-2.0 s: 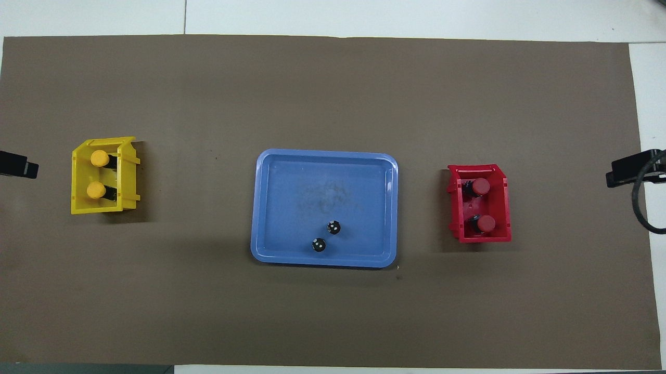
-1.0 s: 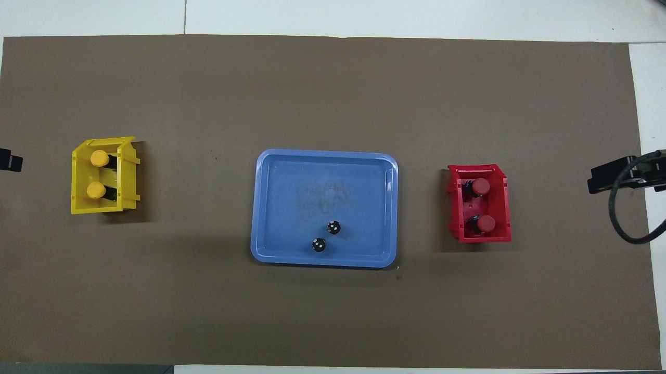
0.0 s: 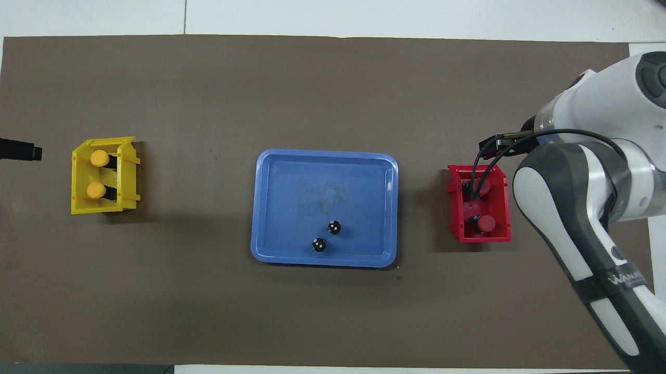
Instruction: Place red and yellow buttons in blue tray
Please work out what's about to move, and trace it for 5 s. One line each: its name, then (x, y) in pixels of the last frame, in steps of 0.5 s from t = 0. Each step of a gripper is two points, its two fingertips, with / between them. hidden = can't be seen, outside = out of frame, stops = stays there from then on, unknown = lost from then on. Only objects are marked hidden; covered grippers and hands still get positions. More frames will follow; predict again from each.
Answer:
red button: (478, 187) (478, 187) (478, 187) (478, 187) (478, 187) hidden (452, 156) (381, 171) hidden hidden (332, 187)
robot's left gripper: (33, 152)/outside (32, 153)/outside (39, 175)/outside (45, 180)/outside (46, 180)/outside (47, 178)/outside (51, 164)/(0, 165) (89, 147)/(50, 148) (100, 145)/(70, 145) (109, 155)/(80, 155) (107, 158)/(90, 159)
robot's right gripper: (529, 151)/(487, 154) (508, 170)/(476, 170) (501, 176)/(472, 176) (496, 181)/(470, 180) (491, 182)/(469, 181) (484, 181)/(468, 182) (490, 161)/(471, 162) (376, 163)/(358, 160) (347, 177)/(330, 175) (360, 172)/(331, 169) (460, 176)/(427, 178)

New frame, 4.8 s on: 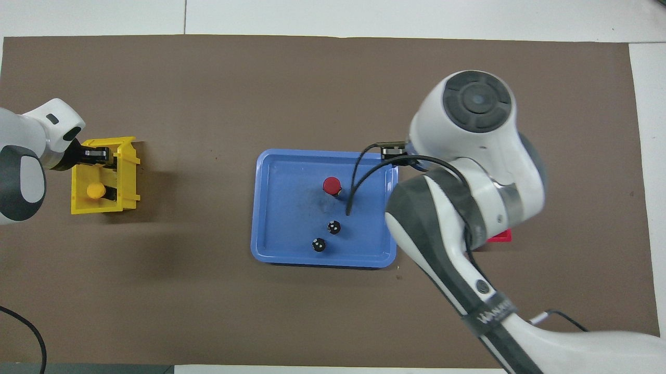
red button: hidden (483, 223) (483, 223) (483, 223) (483, 223) (486, 212) (428, 193) (379, 190) (374, 191) stops
yellow button: (103, 159) (101, 149) (130, 134) hidden hidden (298, 188) stops
robot's left gripper: (108, 159)/(89, 159) (87, 141)/(68, 141) (174, 134)/(154, 136) (281, 170)/(263, 173) (301, 185)/(284, 188) (288, 169)/(249, 177) (153, 149)/(109, 152) (90, 158)/(53, 159) (101, 181)/(68, 181) (104, 186)/(73, 187) (105, 188)/(75, 189)
robot's right gripper: (429, 163)/(396, 163) (497, 203)/(466, 208) (501, 203)/(474, 206) (494, 213)/(468, 217) (491, 218)/(470, 222) (495, 207)/(477, 211) (425, 177)/(407, 177) (385, 188)/(368, 188) (384, 187)/(360, 187) (465, 153)/(420, 148) (592, 168)/(537, 163)

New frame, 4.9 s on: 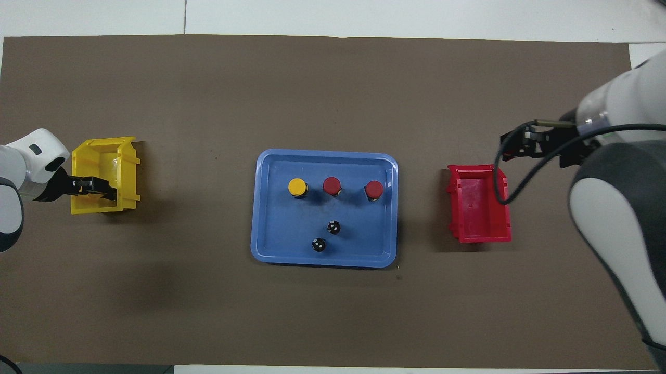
yellow button: (100, 191) (99, 191) (84, 182) (145, 170) hidden hidden hidden hidden (270, 190) stops
robot's left gripper: (105, 188)/(75, 189) (105, 187)/(80, 188) (92, 181)/(75, 182) (159, 162)/(139, 164) (270, 184)/(252, 185) (276, 187)/(259, 188) (274, 184)/(257, 186) (275, 186)/(255, 187) (257, 170)/(216, 176) (144, 146)/(92, 151) (47, 159)/outside
robot's right gripper: (569, 162)/(516, 157) (640, 180)/(582, 176) (665, 176)/(607, 173) (665, 176)/(606, 174) outside/(609, 174) stops

